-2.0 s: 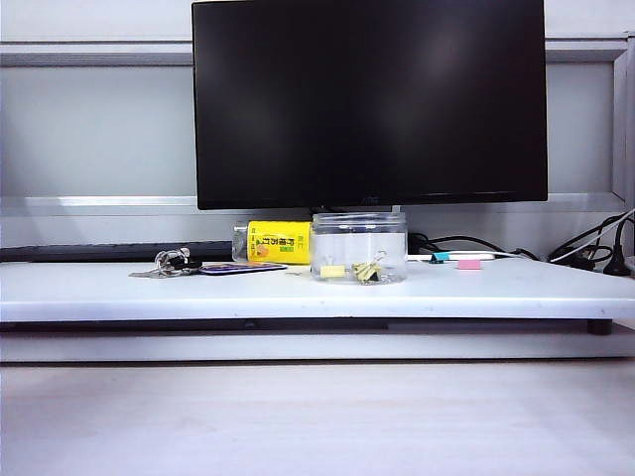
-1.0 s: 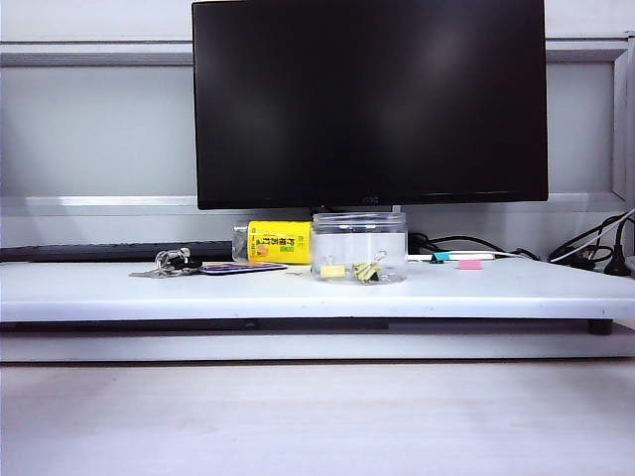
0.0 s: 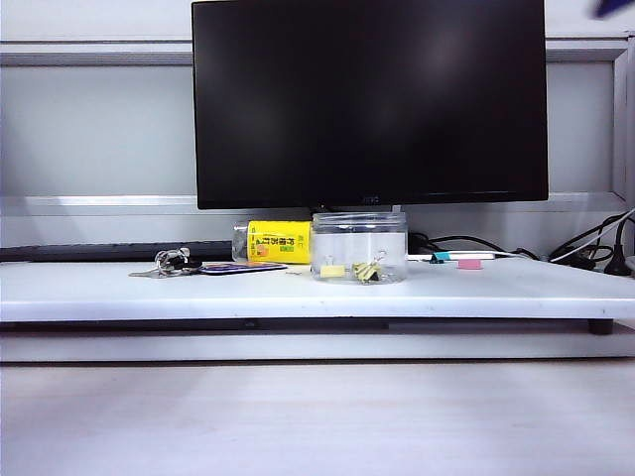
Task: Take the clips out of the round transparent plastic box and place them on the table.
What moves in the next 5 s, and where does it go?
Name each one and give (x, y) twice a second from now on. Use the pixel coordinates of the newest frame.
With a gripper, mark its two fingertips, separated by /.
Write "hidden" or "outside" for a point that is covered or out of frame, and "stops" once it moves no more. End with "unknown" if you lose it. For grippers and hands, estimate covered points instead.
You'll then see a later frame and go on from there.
round transparent plastic box: (359, 248) (359, 248) (359, 248) (359, 248) (359, 248) (359, 248) (360, 248) (366, 248) (370, 248) (371, 248) (376, 247)
yellow binder clip: (364, 270) (364, 270) (364, 270) (364, 270) (364, 270) (364, 270) (365, 270) (369, 269) (372, 269) (375, 269) (380, 269)
yellow binder clip: (370, 272) (370, 272) (370, 272) (370, 272) (370, 272) (370, 272) (371, 272) (376, 272) (379, 272) (381, 272) (385, 272)
robot's left gripper: outside outside outside (180, 99)/(202, 91) (192, 125)/(215, 120) (193, 125)/(217, 118) (190, 130)/(215, 122) (183, 141)/(208, 133) stops
robot's right gripper: (593, 10)/(597, 12) (421, 90)/(423, 92) (400, 136)/(402, 137) (364, 156)/(368, 158) (334, 222)/(339, 223) (340, 225)/(347, 226) (352, 253)/(359, 253) (355, 263)/(362, 263) (359, 261)/(367, 261) (360, 273)/(368, 272) (361, 273)/(369, 272)

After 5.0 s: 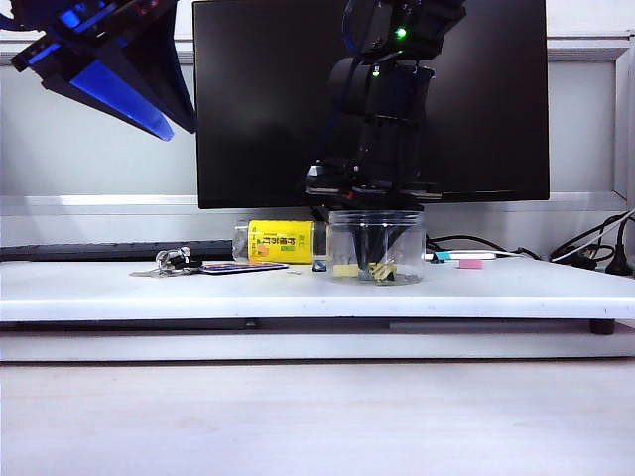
round transparent plastic box: (376, 247) (377, 247) (382, 245) (389, 248) stops
yellow binder clip: (380, 269) (379, 269) (375, 268) (385, 272) (385, 272) (385, 272) (385, 272) (386, 272) (389, 273) (392, 272) (397, 255)
yellow binder clip: (385, 272) (389, 272) (397, 269) (405, 273) stops
robot's right gripper: (361, 273)/(369, 273) (363, 275)/(366, 275) (358, 276)/(359, 276) (364, 242)/(365, 242) (367, 245)/(385, 244) (372, 259)/(387, 258) (373, 264)/(387, 263) (375, 265)/(390, 264) (374, 282)/(386, 280) (375, 282)/(377, 281) (379, 259)/(381, 259)

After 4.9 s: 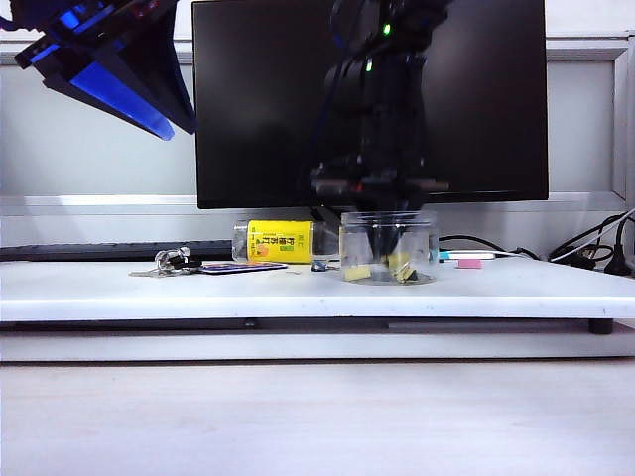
yellow binder clip: (397, 261) (401, 217) (439, 190) (471, 205) (463, 253) (449, 269) stops
robot's left gripper: (184, 140)/(207, 133) (184, 139)/(207, 134) (184, 139)/(207, 134) (206, 123)/(228, 114) stops
robot's right gripper: (379, 267)/(381, 267) (382, 223)/(383, 223) (426, 195)/(427, 195) (458, 211)/(460, 211) (449, 257)/(451, 257) (445, 259)/(454, 259) (438, 208)/(448, 208) (372, 198)/(381, 200) (373, 246)/(383, 248) (348, 242)/(358, 244) (348, 264)/(362, 266)

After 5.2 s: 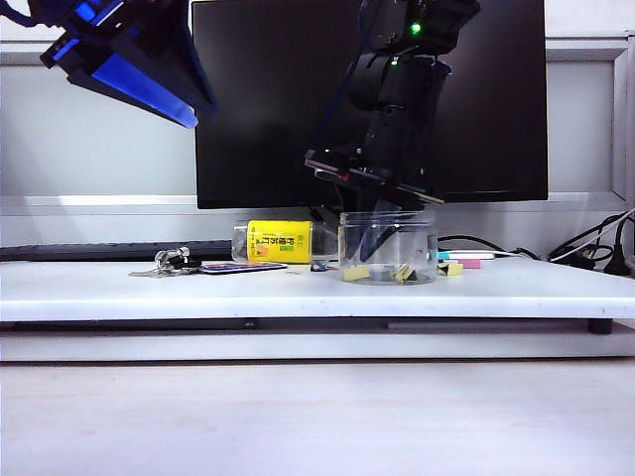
round transparent plastic box: (389, 248) (387, 248) (385, 248) (384, 248) (384, 248) (384, 248) (384, 248) (381, 248) (376, 249) stops
yellow binder clip: (405, 273) (403, 273) (400, 273) (399, 273) (399, 273) (399, 273) (399, 273) (396, 273) (391, 274) stops
robot's right gripper: (347, 261)/(360, 264) (348, 275)/(361, 277) (353, 277)/(354, 277) (358, 267)/(360, 267) (361, 240)/(363, 241) (357, 260)/(364, 262) (356, 273)/(363, 274) (348, 276)/(356, 277) (341, 287)/(349, 288) (344, 281)/(345, 281) (361, 217)/(363, 218)

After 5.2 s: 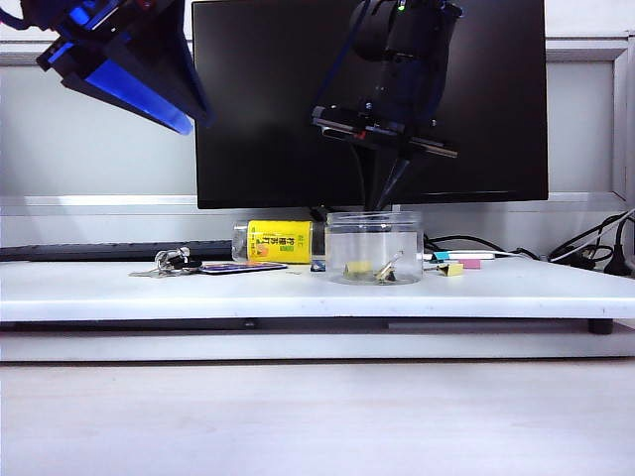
round transparent plastic box: (374, 248) (375, 249) (380, 249) (385, 250) (385, 249) (384, 250) (385, 249) (384, 249) (381, 250) (372, 251) (359, 251)
yellow binder clip: (357, 268) (358, 268) (364, 268) (370, 269) (370, 268) (368, 269) (369, 268) (370, 268) (367, 269) (357, 269) (345, 269)
yellow binder clip: (386, 272) (387, 272) (394, 275) (400, 276) (397, 275) (395, 275) (395, 274) (394, 274) (389, 276) (379, 276) (367, 276)
robot's right gripper: (365, 221)/(369, 222) (353, 254)/(362, 256) (342, 258)/(367, 263) (346, 271)/(373, 275) (359, 281)/(373, 283) (354, 278)/(372, 280) (357, 278)/(376, 280) (355, 280)/(373, 281) (356, 287)/(373, 288) (349, 288)/(362, 288) (339, 295)/(345, 295)

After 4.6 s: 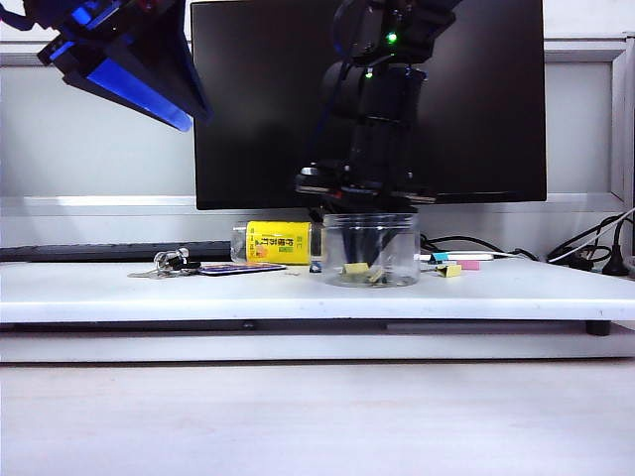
round transparent plastic box: (371, 251) (358, 251) (352, 250) (347, 249) (345, 249) (345, 249) (345, 249) (345, 250) (341, 251) (343, 251) (350, 252)
yellow binder clip: (356, 269) (344, 269) (338, 269) (331, 269) (329, 269) (329, 269) (329, 269) (329, 269) (325, 270) (328, 270) (338, 272)
yellow binder clip: (378, 276) (366, 276) (360, 276) (353, 276) (351, 276) (351, 276) (351, 276) (351, 276) (347, 278) (351, 279) (362, 280)
robot's right gripper: (345, 288)/(356, 288) (339, 295)/(345, 295) (330, 285)/(337, 285) (325, 271)/(332, 272) (325, 250)/(332, 250) (321, 250)/(328, 251) (315, 251)/(322, 252) (319, 257)/(336, 259) (305, 255)/(336, 261) (307, 272)/(338, 277) (312, 276)/(342, 279)

